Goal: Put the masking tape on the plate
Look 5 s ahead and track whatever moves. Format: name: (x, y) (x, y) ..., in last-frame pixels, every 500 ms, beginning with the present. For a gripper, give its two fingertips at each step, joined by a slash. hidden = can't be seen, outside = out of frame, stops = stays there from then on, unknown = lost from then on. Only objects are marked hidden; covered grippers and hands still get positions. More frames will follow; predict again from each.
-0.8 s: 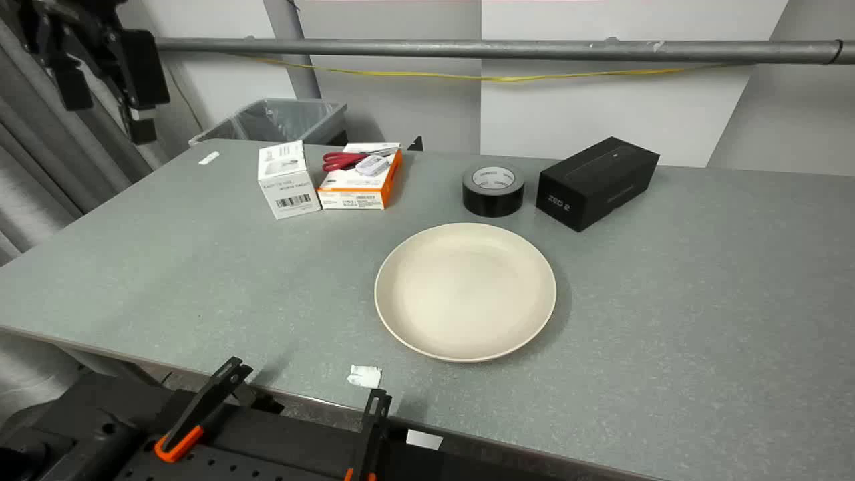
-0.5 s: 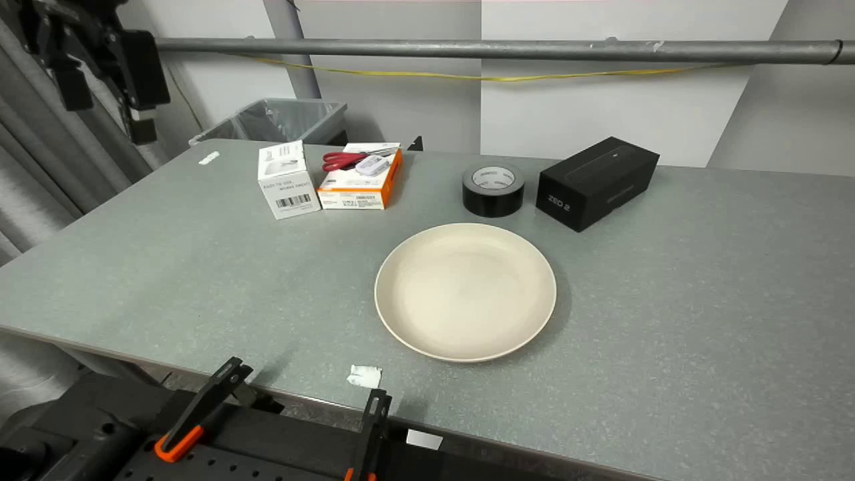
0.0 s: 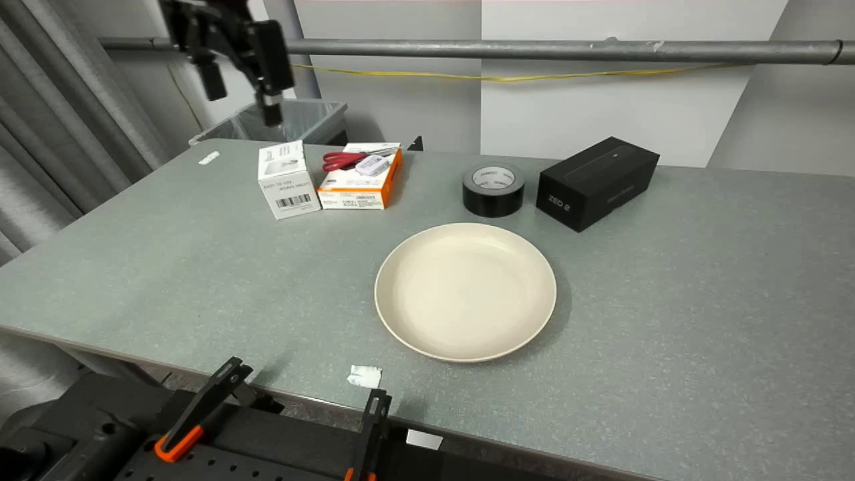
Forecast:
black tape roll: (493, 191) (493, 191) (493, 191) (493, 191) (493, 191) (493, 191) (493, 191) (493, 191) (492, 175) (486, 190) (473, 232)
gripper: (274, 122)/(223, 99) (373, 116)/(330, 91) (393, 120)/(348, 102) (470, 144)/(426, 136) (482, 151)/(440, 144) (482, 168)/(441, 161) (488, 180)/(449, 173) (481, 190)/(462, 186) (477, 177)/(466, 174) (476, 173)/(464, 169) (439, 247)/(426, 240)

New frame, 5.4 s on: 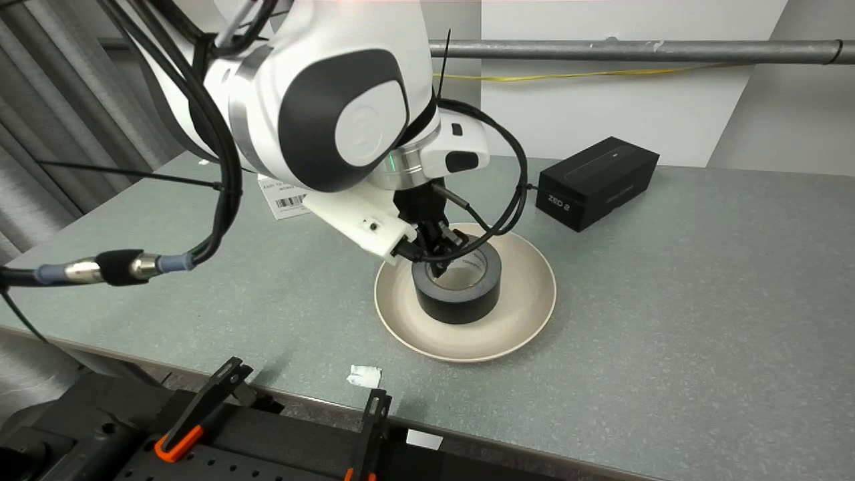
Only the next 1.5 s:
black tape roll: (457, 282) (470, 283) stops
gripper: (437, 272)/(425, 264) (455, 275)/(441, 264) (479, 278)/(444, 251) (482, 275)/(445, 244)

